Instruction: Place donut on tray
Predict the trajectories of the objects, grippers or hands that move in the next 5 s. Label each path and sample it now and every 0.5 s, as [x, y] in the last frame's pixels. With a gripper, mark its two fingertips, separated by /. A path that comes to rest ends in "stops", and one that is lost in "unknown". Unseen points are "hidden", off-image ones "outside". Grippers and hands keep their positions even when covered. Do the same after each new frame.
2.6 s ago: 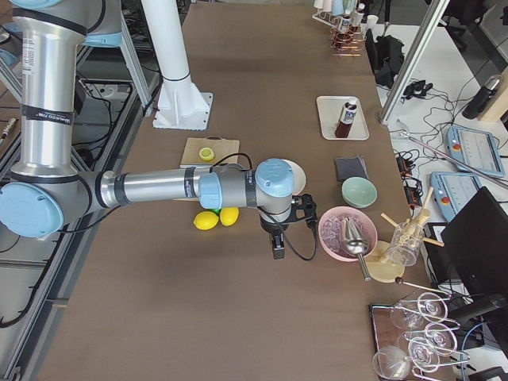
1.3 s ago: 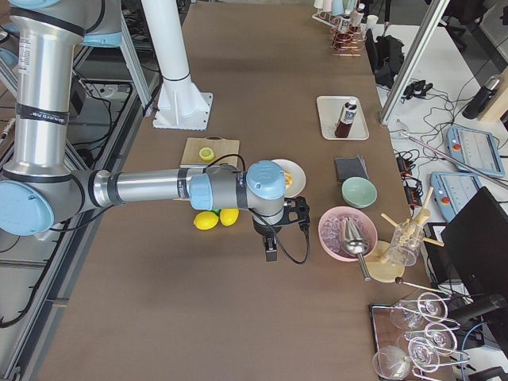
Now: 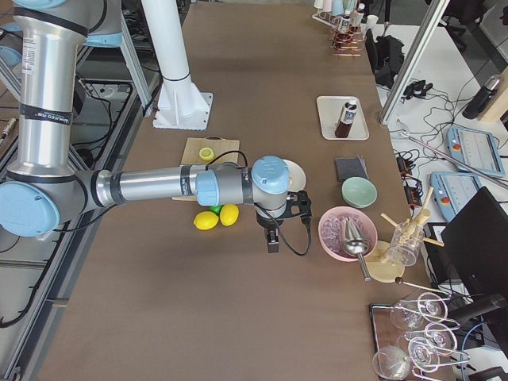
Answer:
white round plate: [283, 178] [283, 178] [283, 178] [283, 178] [283, 178] [283, 179] [283, 166] [283, 138] [282, 110] [277, 100] [271, 90]
robot's left gripper: outside outside outside outside outside outside outside outside [271, 4]/[270, 7] [269, 35]/[271, 38] [266, 54]/[269, 58]
robot's right gripper: [268, 220]/[272, 246] [274, 204]/[276, 226] [285, 193]/[285, 213] [283, 191]/[284, 209] [281, 192]/[281, 208] [280, 197]/[280, 203] [282, 186]/[282, 187] [281, 155]/[281, 156] [279, 126]/[278, 127] [275, 107]/[275, 107] [267, 97]/[267, 98]

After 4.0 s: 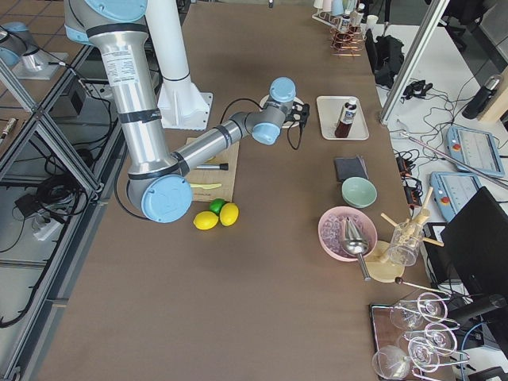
white round plate: [283, 111] [277, 101] [272, 91] [268, 83] [267, 79] [267, 77] [270, 76] [279, 77] [288, 79] [310, 88] [333, 98]
yellow donut: hidden hidden hidden hidden [268, 79] [268, 78] [270, 78] [279, 78] [288, 79] [310, 89] [331, 99]
robot's left gripper: [270, 3]/[269, 6] [270, 33]/[271, 36] [266, 54]/[269, 57] [265, 58]/[268, 62] [261, 63]/[263, 66] [260, 64]/[262, 67] [261, 66]/[262, 66] [264, 65]/[264, 66] [285, 68]/[286, 68] [316, 81]/[317, 81] [329, 90]/[330, 90]
robot's right gripper: [279, 128]/[278, 129] [276, 108]/[275, 109] [268, 98]/[268, 99] [264, 95]/[263, 96] [264, 91]/[264, 92] [262, 88]/[262, 89] [260, 86]/[259, 88] [262, 81]/[260, 94] [264, 87]/[260, 106] [269, 107]/[268, 127] [273, 128]/[273, 149]

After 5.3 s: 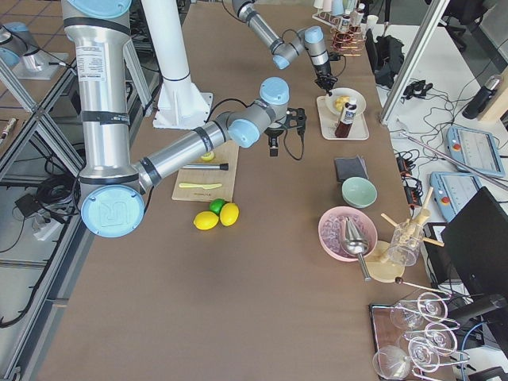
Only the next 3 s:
robot's left gripper: [328, 95]/[329, 95] [327, 98]/[327, 99] [322, 92]/[330, 93] [310, 52]/[318, 56] [301, 3]/[302, 11] outside outside
robot's right gripper: [272, 132]/[273, 153] [272, 134]/[273, 155] [274, 137]/[274, 158] [283, 153]/[285, 175] [288, 184]/[293, 208] [286, 204]/[293, 229] [285, 208]/[292, 234]

